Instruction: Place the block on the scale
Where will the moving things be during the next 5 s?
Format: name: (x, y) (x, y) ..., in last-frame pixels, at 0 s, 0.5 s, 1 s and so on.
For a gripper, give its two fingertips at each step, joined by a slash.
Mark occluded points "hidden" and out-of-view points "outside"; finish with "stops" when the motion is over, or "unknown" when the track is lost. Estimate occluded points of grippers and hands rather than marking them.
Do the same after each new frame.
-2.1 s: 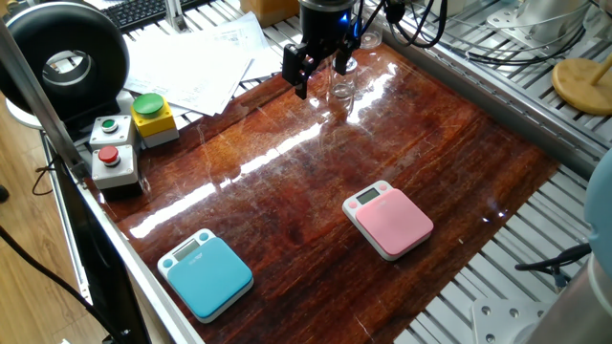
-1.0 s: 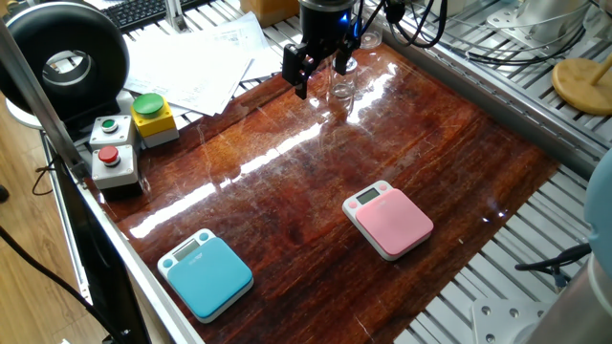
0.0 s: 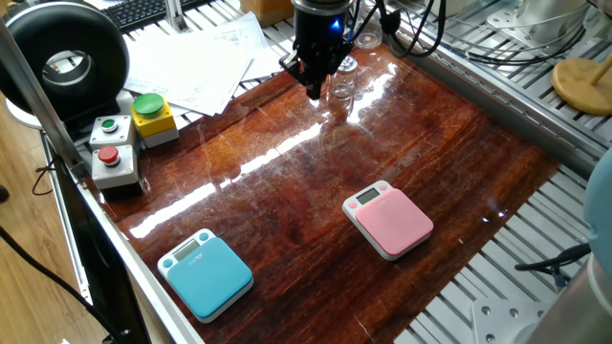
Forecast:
gripper: (313, 95)/(313, 95) (317, 95)/(318, 95) (325, 96)/(325, 96) (330, 96)/(330, 96) (328, 96)/(332, 93) (327, 87)/(341, 76) (349, 67)/(360, 53) (359, 56)/(371, 42) (357, 54)/(369, 38) (349, 57)/(359, 42) (350, 60)/(361, 46)

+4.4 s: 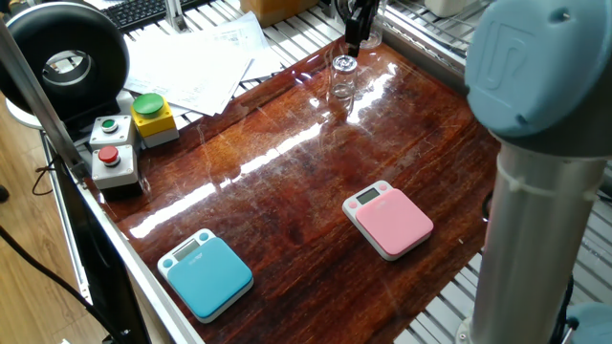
glass jar with silver lid: (343, 77) (343, 77) (343, 77) (343, 77) (343, 77) (343, 77) (344, 77) (348, 73) (351, 67) (347, 62) (342, 58)
gripper: (350, 56)/(360, 41) (350, 60)/(361, 45) (347, 63)/(358, 48) (340, 67)/(352, 52) (337, 70)/(348, 54) (335, 71)/(346, 57) (337, 71)/(346, 59) (340, 66)/(346, 60) (347, 57)/(351, 53) (344, 52)/(348, 48) (336, 48)/(339, 45)

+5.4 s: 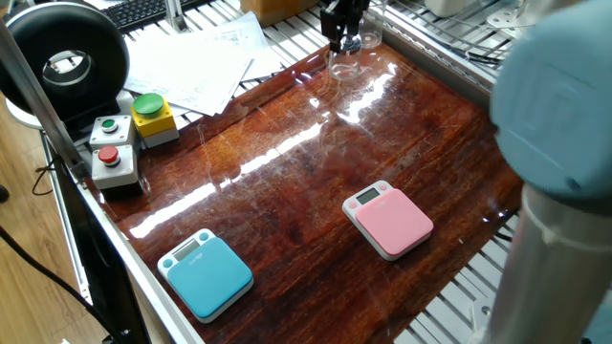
glass jar with silver lid: (346, 57) (343, 66) (345, 76) (354, 89) (367, 105) (385, 119) (400, 134) (402, 142) (401, 149) (401, 160) (403, 165)
gripper: (341, 46)/(344, 43) (341, 54)/(343, 52) (336, 60)/(338, 58) (354, 72)/(354, 72) (361, 86)/(361, 86) (373, 98)/(373, 97) (399, 114)/(399, 114) (395, 124)/(398, 122) (400, 127)/(400, 126) (399, 139)/(399, 138) (398, 147)/(399, 147)

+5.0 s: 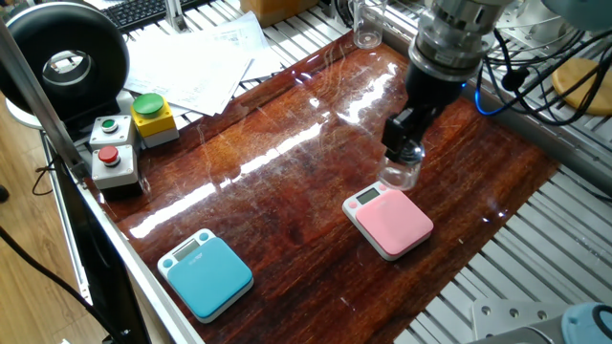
glass jar with silver lid: (403, 165) (418, 178) (414, 187) (410, 196) (406, 204) (405, 205) (403, 205) stops
gripper: (400, 149)/(401, 148) (415, 160)/(415, 160) (411, 170)/(412, 170) (406, 181)/(406, 180) (404, 186)/(404, 186) (402, 189)/(403, 189) (400, 191)/(402, 190) (392, 194)/(402, 185) (389, 197)/(405, 183) stops

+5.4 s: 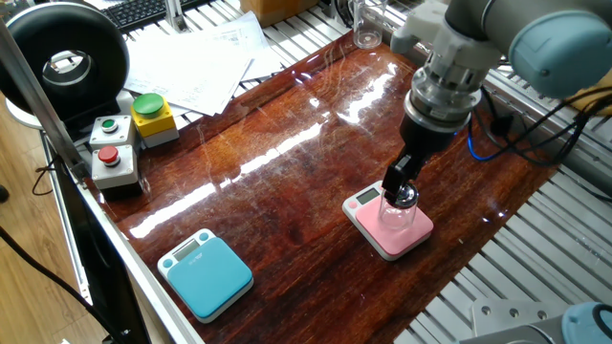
gripper: (390, 195)/(408, 176) (401, 170)/(409, 162) (388, 140)/(388, 139) (390, 138)/(390, 137) (392, 131)/(393, 131) (385, 113)/(385, 112) (383, 108)/(383, 108) (397, 119)/(397, 119) (405, 126)/(405, 126) stops

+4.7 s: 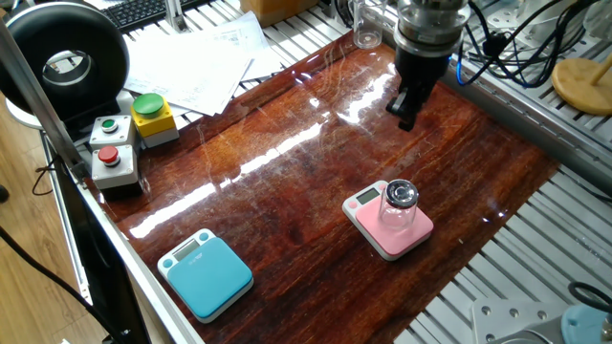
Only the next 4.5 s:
gripper: (405, 127)/(406, 127) (405, 127)/(405, 126) (401, 123)/(402, 123) (386, 110)/(386, 110) (365, 103)/(365, 102) (357, 101)/(357, 100) (342, 96)/(342, 96) (329, 95)/(330, 94) (331, 90)/(331, 89) (337, 89)/(337, 89)

